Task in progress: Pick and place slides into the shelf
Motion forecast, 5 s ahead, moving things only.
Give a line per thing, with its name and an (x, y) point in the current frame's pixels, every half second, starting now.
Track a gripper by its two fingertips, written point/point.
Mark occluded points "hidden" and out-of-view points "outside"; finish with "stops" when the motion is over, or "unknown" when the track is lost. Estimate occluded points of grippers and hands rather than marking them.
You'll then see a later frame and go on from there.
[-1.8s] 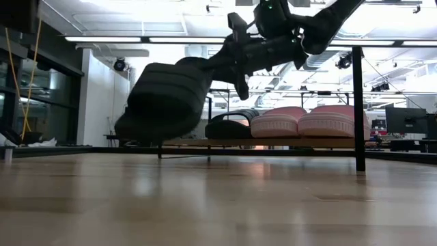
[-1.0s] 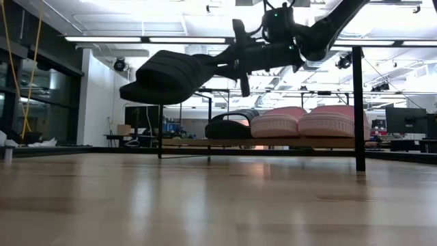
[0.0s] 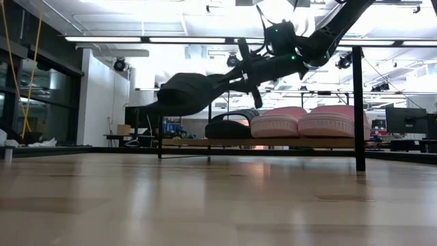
black slide sandal: (181, 95) (191, 99) (192, 120) (194, 122) (197, 122) (198, 123) stops
robot's right gripper: (218, 81)/(220, 84) (223, 85)/(224, 89) (220, 102)/(221, 105) (223, 106)/(225, 109) (226, 110)/(228, 113) (228, 113)/(230, 118) (228, 114)/(234, 124) (231, 115)/(239, 127) (226, 69)/(230, 84) (232, 9)/(231, 27) outside/(228, 10)

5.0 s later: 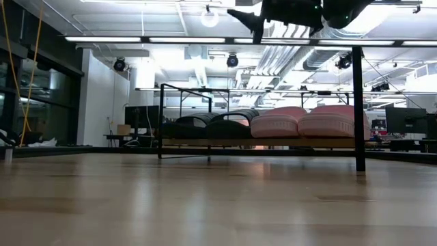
robot's right gripper: outside/(228, 10) outside outside outside outside outside outside outside outside outside outside

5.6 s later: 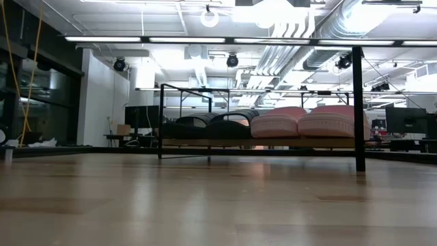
robot's left gripper: outside outside outside (122, 5)/outside (124, 26)/(117, 15) (127, 44)/(121, 36) (127, 64)/(123, 58) (126, 77)/(123, 75) (125, 85)/(123, 83) stops
robot's right gripper: outside outside outside outside outside/(346, 6) (347, 25)/(336, 37) (343, 55)/(333, 63) (343, 58)/(333, 65) (343, 58)/(333, 65) (343, 56)/(333, 61) (342, 54)/(333, 60)

